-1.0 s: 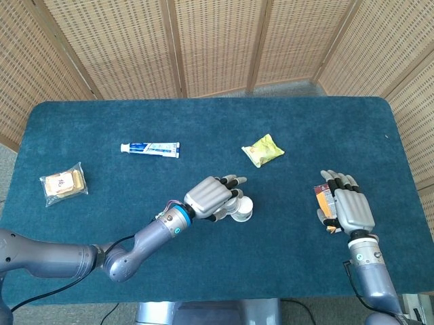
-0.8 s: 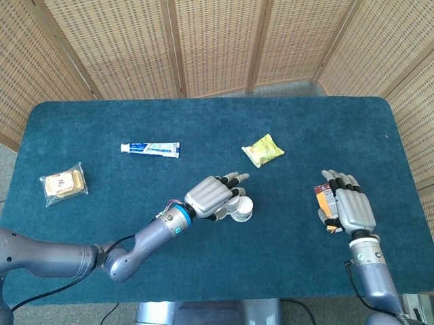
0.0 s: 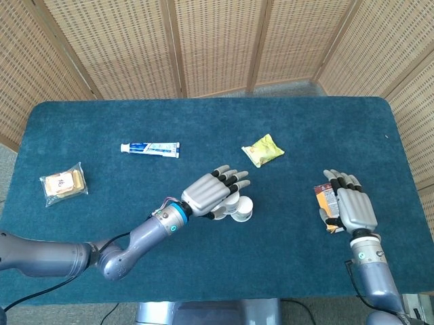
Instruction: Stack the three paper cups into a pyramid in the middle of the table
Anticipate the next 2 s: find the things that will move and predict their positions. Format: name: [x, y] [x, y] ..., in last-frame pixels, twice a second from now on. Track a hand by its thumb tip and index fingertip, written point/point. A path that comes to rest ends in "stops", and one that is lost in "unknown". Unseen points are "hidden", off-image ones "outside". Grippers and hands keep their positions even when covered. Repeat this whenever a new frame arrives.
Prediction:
left robot hand: [224, 209]/[249, 182] [193, 200]/[216, 169] [112, 206]/[127, 169] [39, 236]/[40, 195] [9, 264]/[2, 223]
right robot hand: [321, 210]/[325, 171] [325, 206]/[327, 168] [329, 199]/[332, 160] [336, 202]/[341, 164] [344, 213]/[351, 174]

